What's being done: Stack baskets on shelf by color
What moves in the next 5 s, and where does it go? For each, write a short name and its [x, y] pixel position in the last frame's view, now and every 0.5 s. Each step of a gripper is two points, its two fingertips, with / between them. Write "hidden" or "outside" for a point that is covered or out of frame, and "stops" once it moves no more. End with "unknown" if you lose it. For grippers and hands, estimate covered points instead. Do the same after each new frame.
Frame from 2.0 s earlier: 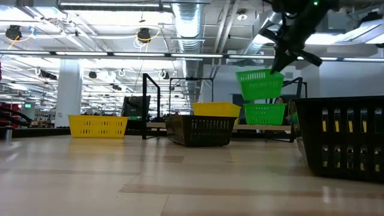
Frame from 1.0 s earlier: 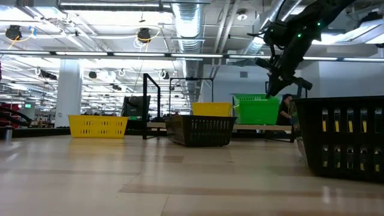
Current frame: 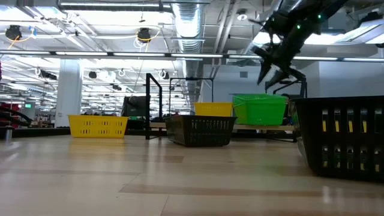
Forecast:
robot's left gripper: outside outside outside [133, 14]/[138, 13] [162, 41]/[164, 38] [153, 47]/[156, 44] stops
robot's right gripper: [255, 83]/[263, 88] [243, 42]/[247, 46] [240, 35]/[243, 38] outside/[233, 5] outside [248, 65]/[248, 65] [255, 90]/[255, 90] [255, 95]/[255, 95] [259, 100]/[259, 100] [266, 113]/[266, 113] [271, 111]/[271, 111]

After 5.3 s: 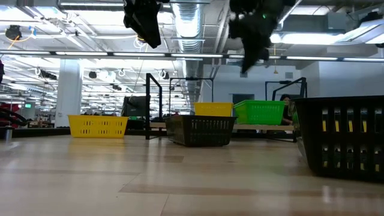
robot's left gripper: [155, 48]/[158, 46] [155, 48]/[159, 45] [155, 48]/[158, 45] [155, 48]/[158, 45] [145, 52]/[149, 49] [101, 49]/[104, 49] [96, 69]/[98, 63] [101, 99]/[104, 99] [109, 113]/[109, 116] [98, 117]/[97, 120] [101, 102]/[100, 104]
robot's right gripper: [240, 72]/[240, 72] [210, 95]/[210, 95] [215, 102]/[215, 102] [222, 97]/[222, 97] [213, 37]/[213, 37] outside outside outside stops

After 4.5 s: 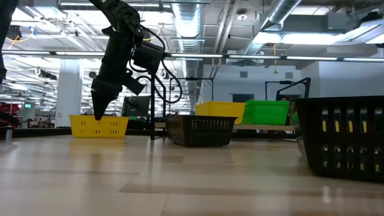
yellow plastic basket: [99, 127] [99, 127] [99, 127] [99, 127] [99, 127] [99, 122] [99, 101] [101, 59] [105, 36] [115, 52] [124, 59]
robot's left gripper: [98, 117]/[97, 120] [101, 102]/[100, 104] [78, 118]/[77, 120] [87, 110]/[86, 114] [92, 109]/[91, 112] [86, 121]/[85, 123] [88, 118]/[88, 118] [98, 45]/[98, 45] [90, 25]/[90, 25] [89, 59]/[89, 59] [107, 55]/[107, 55]
robot's right gripper: outside outside outside outside outside outside outside outside outside outside [186, 17]/[186, 23]

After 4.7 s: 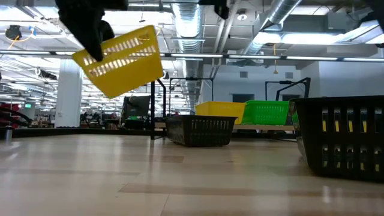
yellow plastic basket: [119, 62] [128, 57] [136, 53] [154, 56] [162, 56] [172, 51] [179, 49] [180, 53] [182, 58] [195, 52] [210, 52]
robot's left gripper: [100, 61]/[100, 61] [110, 53]/[110, 53] [117, 51]/[117, 51] [127, 67]/[127, 67] [138, 52]/[138, 52] [152, 44]/[152, 44] [160, 38]/[160, 38] [163, 41]/[161, 39] [178, 10]/[175, 7] [144, 8]/[143, 7] [137, 11]/[134, 9]
robot's right gripper: [198, 0]/[198, 5] [179, 30]/[179, 37] [170, 34]/[170, 41] [179, 38]/[179, 45] [199, 62]/[199, 69] [195, 70]/[194, 77] [191, 76]/[191, 76] [192, 77]/[192, 77] [193, 79]/[193, 79] [205, 67]/[205, 67] [226, 55]/[226, 55]

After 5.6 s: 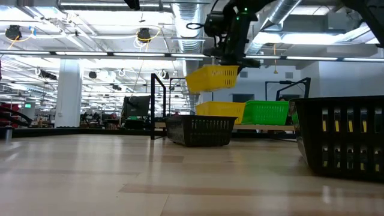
yellow plastic basket: [220, 113] [221, 113] [222, 113] [222, 113] [215, 113] [212, 113] [212, 113] [212, 113] [213, 113] [220, 113] [220, 113]
yellow plastic basket: [212, 79] [214, 79] [216, 80] [219, 79] [216, 88] [213, 91] [211, 91] [208, 93] [209, 94] [217, 95] [217, 95]
robot's left gripper: [137, 11]/[133, 9] [137, 11]/[133, 10] [137, 11]/[133, 10] [139, 13]/[135, 11] [139, 13]/[134, 11] [142, 12]/[137, 9] [144, 11]/[139, 9] [145, 10]/[140, 8] [145, 10]/[140, 8] [145, 10]/[141, 8] [149, 9]/[144, 7]
robot's right gripper: [226, 87]/[226, 87] [226, 99]/[226, 99] [228, 94]/[228, 94] [235, 87]/[235, 87] [229, 101]/[229, 101] [228, 102]/[228, 102] [223, 100]/[223, 100] [221, 99]/[224, 100] [223, 98]/[227, 99] [232, 99]/[235, 99] [231, 86]/[232, 86]

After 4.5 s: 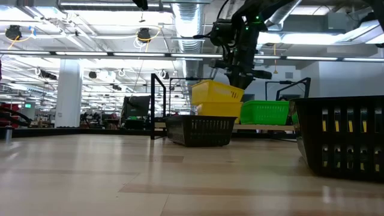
yellow plastic basket: [217, 95] [217, 95] [218, 95] [214, 100] [212, 101] [212, 107] stops
robot's left gripper: [145, 10]/[141, 8] [149, 9]/[144, 7] [149, 9]/[143, 7] [149, 9]/[143, 7] [149, 9]/[143, 7] [149, 9]/[143, 7] [149, 9]/[144, 6] [152, 24]/[149, 21] [156, 58]/[151, 57] [141, 41]/[140, 38] [138, 39]/[139, 36]
robot's right gripper: [232, 99]/[235, 99] [231, 86]/[232, 86] [228, 79]/[228, 80] [227, 91]/[227, 91] [225, 93]/[226, 93] [218, 91]/[229, 93] [233, 75]/[243, 77] [258, 41]/[266, 45] [264, 8]/[271, 14] [199, 59]/[199, 59] [168, 88]/[169, 88]

